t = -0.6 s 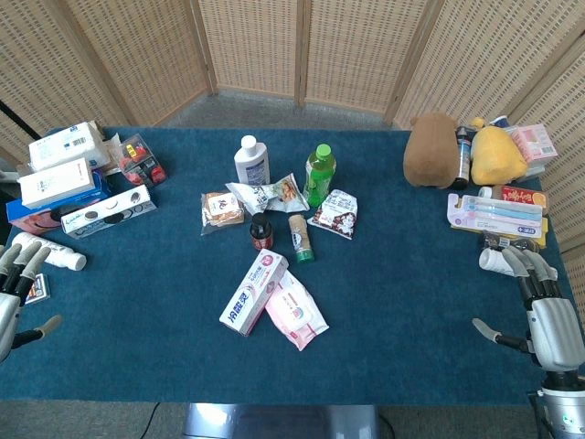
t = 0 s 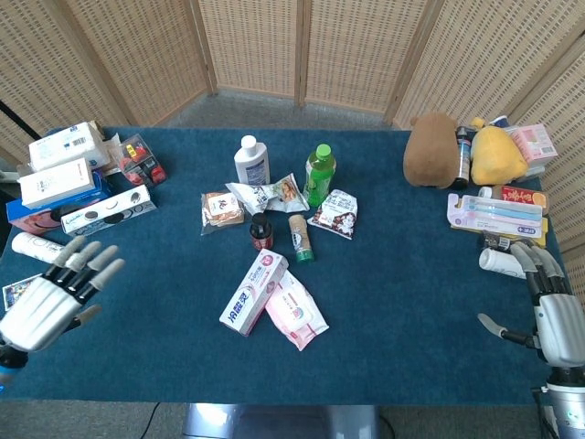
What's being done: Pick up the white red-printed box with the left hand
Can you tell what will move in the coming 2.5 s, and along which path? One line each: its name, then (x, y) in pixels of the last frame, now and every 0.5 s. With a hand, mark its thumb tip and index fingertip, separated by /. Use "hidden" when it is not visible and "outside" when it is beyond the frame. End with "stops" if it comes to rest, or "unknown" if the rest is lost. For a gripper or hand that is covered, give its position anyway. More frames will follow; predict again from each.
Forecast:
white red-printed toothpaste box: (254, 292) (254, 292) (254, 292) (256, 292) (246, 282) (224, 261)
left robot hand: (100, 307)/(122, 262) (196, 294)/(223, 279) (234, 303)/(267, 298) (239, 309)/(276, 314) (230, 300)/(268, 314) (207, 280)/(248, 300)
right robot hand: (479, 316)/(512, 246) (487, 312)/(526, 242) (493, 310)/(537, 239) (497, 308)/(544, 237) (497, 308)/(543, 238) (493, 310)/(538, 239)

